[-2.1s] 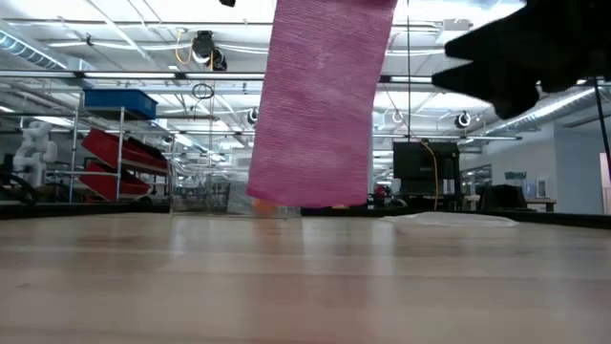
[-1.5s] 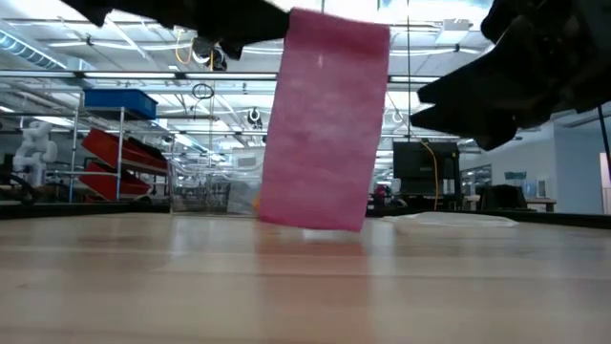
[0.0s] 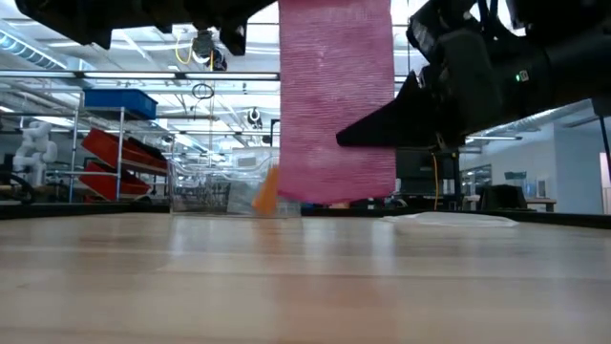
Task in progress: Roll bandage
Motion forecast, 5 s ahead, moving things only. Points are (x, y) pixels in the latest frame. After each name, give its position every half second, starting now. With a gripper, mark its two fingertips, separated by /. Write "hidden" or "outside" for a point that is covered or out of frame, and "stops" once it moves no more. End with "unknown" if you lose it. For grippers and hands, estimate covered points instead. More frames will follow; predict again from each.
pink bandage roll: (337, 90) (342, 75) (335, 55) (325, 32) (325, 30) (332, 32) (336, 30) (341, 35) (339, 57) (334, 79) (335, 68)
robot's left gripper: outside outside outside outside (270, 42)/(269, 41) (289, 45)/(288, 44) (290, 41)/(290, 41) (293, 50)/(293, 49) (296, 49)/(296, 48) (298, 45)/(298, 45) (296, 37)/(296, 36)
robot's right gripper: (338, 140)/(338, 140) (342, 159)/(342, 159) (355, 87)/(355, 87) (363, 23)/(363, 23) outside outside outside (363, 11)/outside (378, 43)/(374, 41) (382, 37)/(388, 28) (407, 51)/(405, 68)

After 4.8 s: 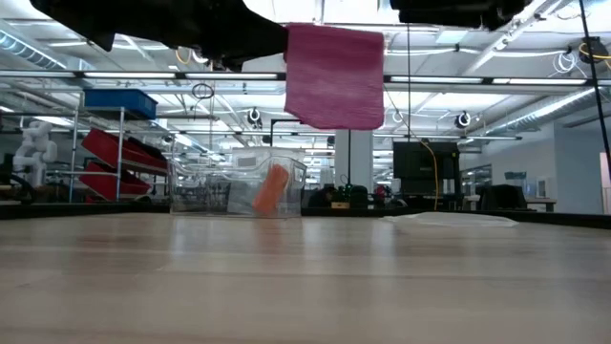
pink bandage roll: (335, 76) (334, 56) (335, 49) (330, 36) (318, 31) (314, 54) (317, 55) (319, 83) (317, 104) (311, 75) (307, 45)
robot's left gripper: (298, 42)/(298, 41) (294, 22)/(294, 20) (292, 19)/(292, 18) outside (260, 20)/(259, 18) (265, 57)/(264, 56) (273, 61)/(272, 60) (280, 59)/(280, 58) (282, 62)/(282, 61) (273, 27)/(272, 25) outside
robot's right gripper: (392, 6)/(399, 17) (405, 69)/(401, 93) (330, 65)/(330, 86) (331, 94)/(331, 94) (339, 60)/(339, 60) (325, 8)/(325, 8) (314, 1)/(314, 0) (327, 24)/outside outside (404, 33)/(401, 39) outside

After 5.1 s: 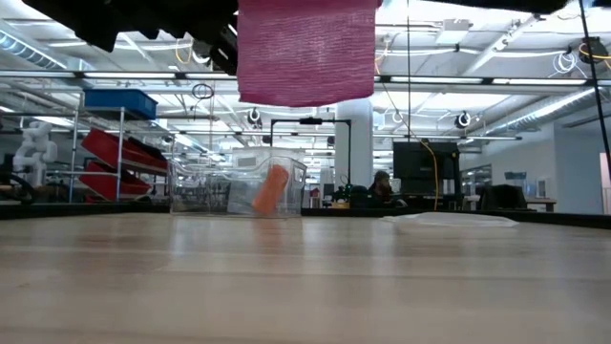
pink bandage roll: (306, 40) (306, 40) (306, 34) (306, 17) (312, 4) (313, 2) (314, 1) (320, 1) (327, 1) (307, 2) (320, 4)

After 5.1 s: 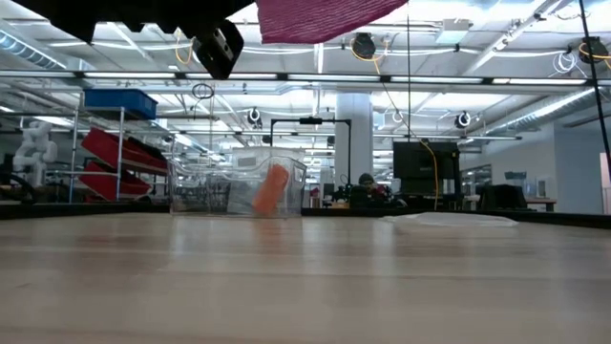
pink bandage roll: (323, 4) (291, 0) hidden hidden (256, 0) (269, 0) hidden (302, 1) stops
robot's left gripper: outside outside outside outside outside outside outside outside (228, 2)/outside (240, 49)/(231, 48) (233, 2)/(215, 4)
robot's right gripper: outside outside outside outside outside outside outside outside/(354, 1) outside (352, 2)/(352, 2) outside

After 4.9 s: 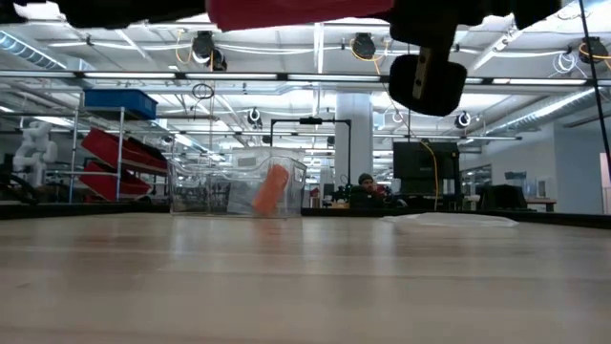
pink bandage roll: (300, 3) hidden hidden hidden hidden (292, 5) (299, 72) (311, 184) (314, 213) stops
robot's left gripper: outside (247, 21)/(243, 24) outside outside outside outside (242, 71)/(242, 71) (263, 184)/(263, 184) (260, 229)/(259, 225) (258, 226)/(257, 221) (258, 222)/(260, 223)
robot's right gripper: outside outside outside outside outside (361, 0)/(357, 23) (413, 51)/(412, 62) (403, 84)/(404, 94) (352, 152)/(355, 155) (374, 159)/(377, 159) (301, 141)/(305, 142)

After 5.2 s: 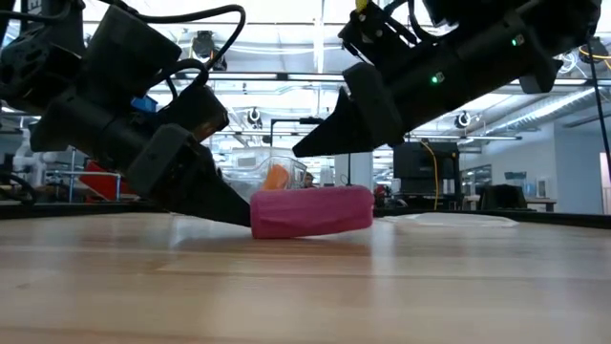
clear plastic bag: (449, 220) (449, 220) (449, 220) (449, 220) (449, 220) (449, 219) (441, 209) (420, 186) (396, 136) (386, 92) (386, 63)
robot's left gripper: (257, 224)/(258, 225) (260, 166)/(257, 155) (242, 142)/(238, 133) (209, 95)/(201, 82) (193, 29)/(181, 4) (220, 20)/(228, 1) (252, 33)/(257, 6) (249, 69)/(250, 52) (257, 72)/(252, 55) (275, 79)/(265, 67) (300, 83)/(295, 74)
robot's right gripper: (296, 149)/(300, 149) (289, 137)/(294, 138) (305, 165)/(310, 164) (345, 174)/(353, 171) (399, 217)/(407, 207) (408, 224)/(416, 216) (420, 233)/(420, 233) (386, 176)/(386, 176) (389, 67)/(389, 67) (379, 4)/(379, 4) outside

